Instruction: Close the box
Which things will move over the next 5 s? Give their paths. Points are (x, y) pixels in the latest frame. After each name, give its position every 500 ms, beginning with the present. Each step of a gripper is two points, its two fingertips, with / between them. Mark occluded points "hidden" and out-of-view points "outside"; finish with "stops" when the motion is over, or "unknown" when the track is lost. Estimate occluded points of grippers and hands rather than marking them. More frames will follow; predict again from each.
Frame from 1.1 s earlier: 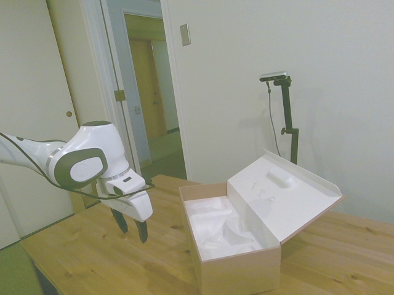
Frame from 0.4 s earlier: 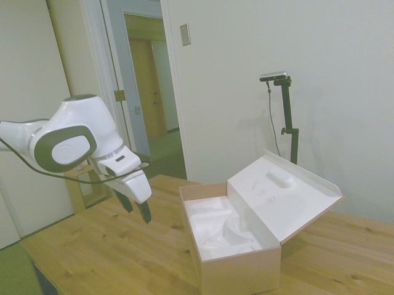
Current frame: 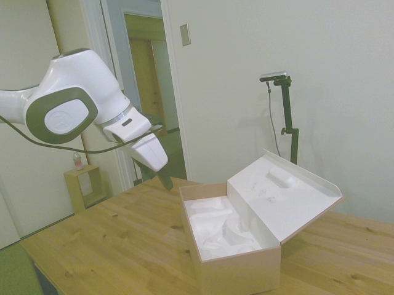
cardboard box with hinged lid: (252, 224) (252, 224) (252, 224) (252, 224) (252, 224) (252, 224) (252, 224) (252, 224) (250, 224) (241, 219) (233, 221)
robot gripper: (150, 183)/(171, 190) (193, 151)/(214, 162) (237, 134)/(262, 145) (282, 121)/(312, 131) (313, 118)/(347, 126) (327, 135)/(361, 146) (327, 158)/(358, 170) (327, 175)/(355, 192) (308, 172)/(331, 195) (249, 139)/(270, 153) (211, 136)/(231, 145)

